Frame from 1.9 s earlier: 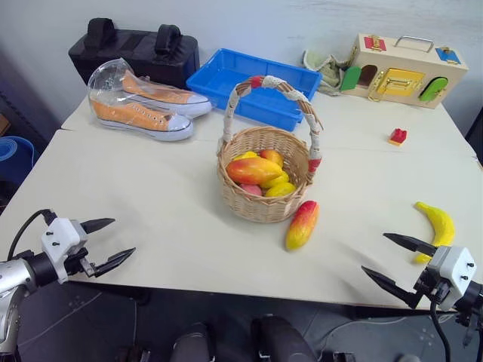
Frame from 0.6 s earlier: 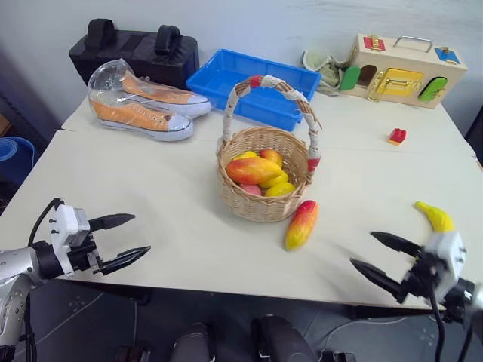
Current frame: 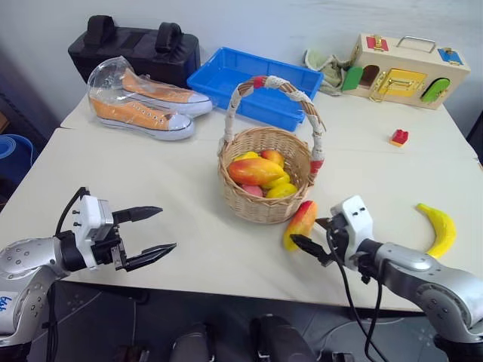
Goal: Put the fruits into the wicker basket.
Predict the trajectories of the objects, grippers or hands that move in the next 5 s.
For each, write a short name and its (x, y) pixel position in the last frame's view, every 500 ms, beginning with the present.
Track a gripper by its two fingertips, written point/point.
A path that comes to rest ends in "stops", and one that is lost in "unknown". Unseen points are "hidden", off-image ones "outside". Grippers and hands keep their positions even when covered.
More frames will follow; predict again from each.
red-yellow mango: (302, 225) (302, 225) (285, 196) (268, 167) (262, 156) (277, 173) (281, 176) (281, 176) (281, 176) (281, 176) (278, 174)
yellow banana: (439, 230) (439, 230) (439, 230) (439, 230) (439, 230) (439, 230) (439, 230) (439, 230) (429, 229) (364, 209) (257, 149)
left gripper: (163, 210)/(177, 244) (171, 207)/(184, 242) (170, 201)/(185, 235) (169, 196)/(186, 229) (170, 186)/(187, 219) (181, 180)/(195, 212) (184, 187)/(194, 219) (183, 191)/(195, 224) (182, 190)/(195, 224) (178, 186)/(193, 218) (172, 182)/(191, 211)
right gripper: (314, 220)/(290, 235) (308, 228)/(291, 235) (292, 200)/(272, 208) (276, 171)/(253, 181) (273, 146)/(248, 159) (361, 190)/(332, 208) (461, 241)/(427, 262) (452, 232)/(443, 230) (429, 226)/(423, 225) (362, 198)/(352, 206) (262, 140)/(250, 149)

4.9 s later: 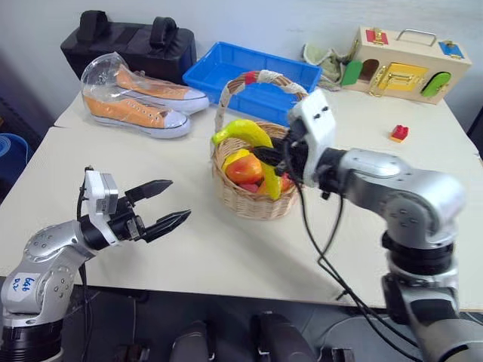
red-yellow mango: (281, 176) (267, 162) (261, 152) (257, 152) (255, 153) (255, 153) (255, 153) (256, 152) (319, 140) (450, 152) (440, 157)
yellow banana: (258, 150) (252, 143) (269, 149) (281, 160) (281, 164) (281, 164) (281, 164) (280, 162) (337, 160) (448, 178) (439, 178)
wicker basket: (263, 159) (258, 150) (257, 146) (258, 148) (257, 149) (257, 149) (257, 149) (257, 144) (323, 134) (435, 149) (430, 153)
orange-yellow mango: (251, 169) (239, 157) (237, 152) (236, 155) (235, 156) (235, 156) (235, 156) (232, 146) (296, 132) (430, 134) (424, 137)
left gripper: (173, 182)/(191, 211) (171, 181)/(191, 210) (168, 180)/(189, 209) (168, 174)/(188, 204) (168, 172)/(186, 203) (165, 175)/(182, 207) (168, 176)/(185, 209) (171, 177)/(188, 211) (182, 177)/(198, 210) (196, 167)/(208, 200) (187, 177)/(199, 208)
right gripper: (263, 140)/(251, 150) (256, 140)/(243, 145) (263, 131)/(242, 136) (306, 151)/(279, 167) (327, 158)/(299, 181) (321, 140)/(294, 162) (303, 131)/(287, 147) (293, 131)/(287, 137) (367, 130)/(361, 134) (481, 157)/(476, 162) (471, 182)/(451, 193)

